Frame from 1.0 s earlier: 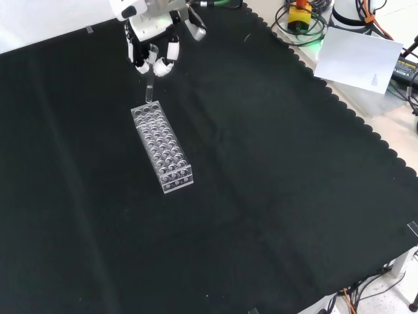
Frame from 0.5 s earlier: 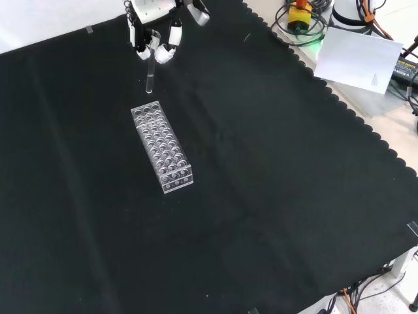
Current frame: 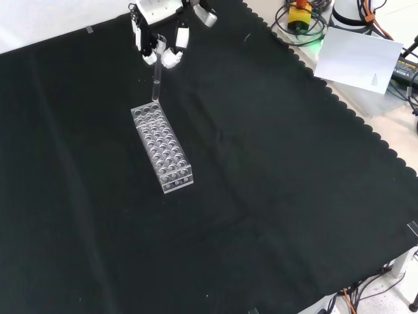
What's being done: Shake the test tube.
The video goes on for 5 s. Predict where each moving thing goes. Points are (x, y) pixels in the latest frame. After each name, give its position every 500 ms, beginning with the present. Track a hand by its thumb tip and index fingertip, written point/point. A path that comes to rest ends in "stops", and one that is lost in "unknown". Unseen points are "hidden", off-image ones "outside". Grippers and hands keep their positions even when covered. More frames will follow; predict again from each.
clear test tube: (158, 70) (157, 67) (155, 48) (149, 35) (150, 53) (149, 62) (149, 55) (142, 36) (139, 33) (142, 45) (146, 58)
white robot hand: (152, 60)/(167, 61) (150, 54)/(165, 56) (148, 41)/(161, 43) (142, 30)/(155, 32) (143, 43)/(157, 45) (142, 48)/(158, 49) (143, 45)/(158, 47) (136, 29)/(150, 31) (133, 26)/(147, 28) (137, 37)/(152, 39) (140, 48)/(156, 50)

